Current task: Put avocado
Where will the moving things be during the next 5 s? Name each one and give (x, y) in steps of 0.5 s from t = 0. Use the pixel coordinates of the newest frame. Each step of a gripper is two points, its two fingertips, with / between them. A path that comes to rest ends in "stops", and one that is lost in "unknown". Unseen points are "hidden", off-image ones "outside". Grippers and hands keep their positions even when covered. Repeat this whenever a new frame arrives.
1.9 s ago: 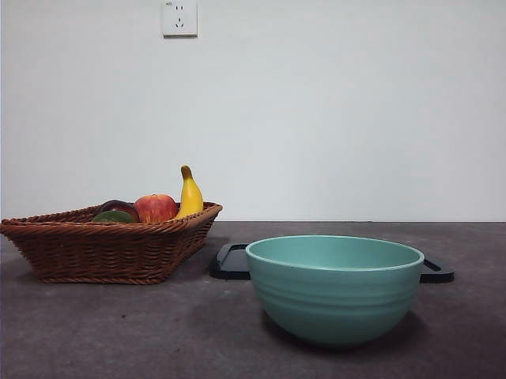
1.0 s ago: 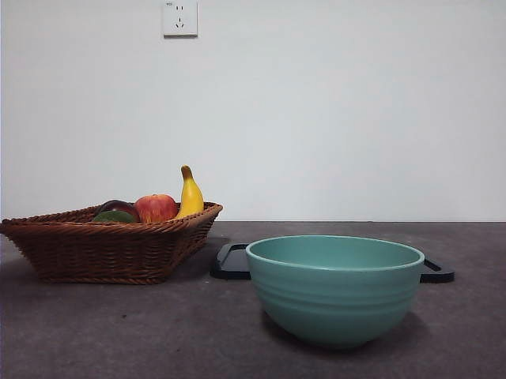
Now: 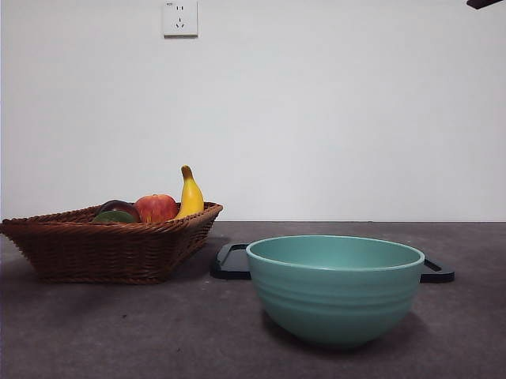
green avocado: (115, 231) (115, 231) (115, 231) (115, 231) (113, 223) (145, 148) (272, 139) (328, 251) (329, 278) stops
left gripper: outside outside (60, 164)/(114, 151) (83, 223)/(133, 220) (91, 229)/(134, 230) (127, 156)/(166, 152) (256, 159)/(304, 142) (306, 262)/(362, 266) (315, 259)/(372, 261) (283, 168)/(340, 154) (161, 69)/(202, 34)
right gripper: (467, 2)/(473, 7) (468, 3)/(474, 9) (468, 4)/(474, 9) (468, 4)/(474, 9) (468, 4)/(474, 9) (468, 5)/(475, 10) (470, 7)/(476, 13) (470, 7)/(476, 13) (470, 7)/(476, 13) (472, 9)/(478, 14) (472, 11)/(483, 26)

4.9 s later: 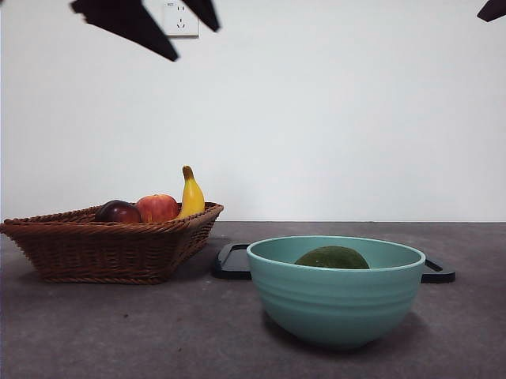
green avocado: (331, 280) (331, 280) (331, 280) (331, 280) (330, 277) (328, 214) (320, 211) (315, 235) stops
teal bowl: (334, 289) (334, 289) (334, 289) (334, 289) (333, 286) (318, 218) (312, 213) (314, 237) stops
left gripper: (176, 59)/(217, 29) (103, 109)/(141, 52) (87, 120)/(125, 58) (88, 120)/(125, 58) (88, 120)/(125, 58) (89, 120)/(125, 58) (89, 119)/(125, 58) (89, 119)/(125, 58) (89, 119)/(125, 58) (89, 119)/(125, 58) (96, 106)/(116, 73)
right gripper: (477, 13)/(482, 20) (452, 2)/(484, 52) (411, 113)/(453, 147) (378, 228)/(412, 235) (371, 264)/(386, 260) (357, 202)/(367, 200) (347, 202)/(355, 201) (352, 183)/(366, 184) (368, 91)/(390, 100) (411, 30)/(434, 49) (448, 50)/(460, 62)

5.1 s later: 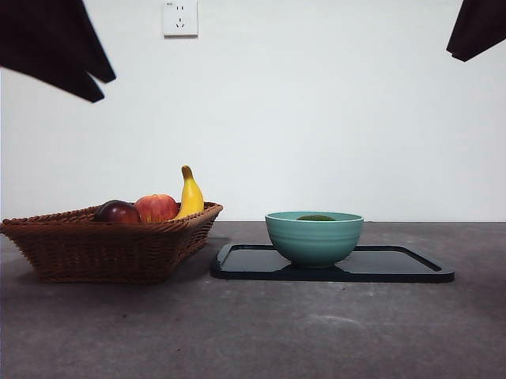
right gripper: (450, 52)/(458, 59) (442, 49)/(450, 55) (440, 48)/(447, 53) (440, 48)/(447, 53) (440, 48)/(447, 53) (440, 48)/(447, 53) (440, 48)/(447, 53) outside outside outside outside

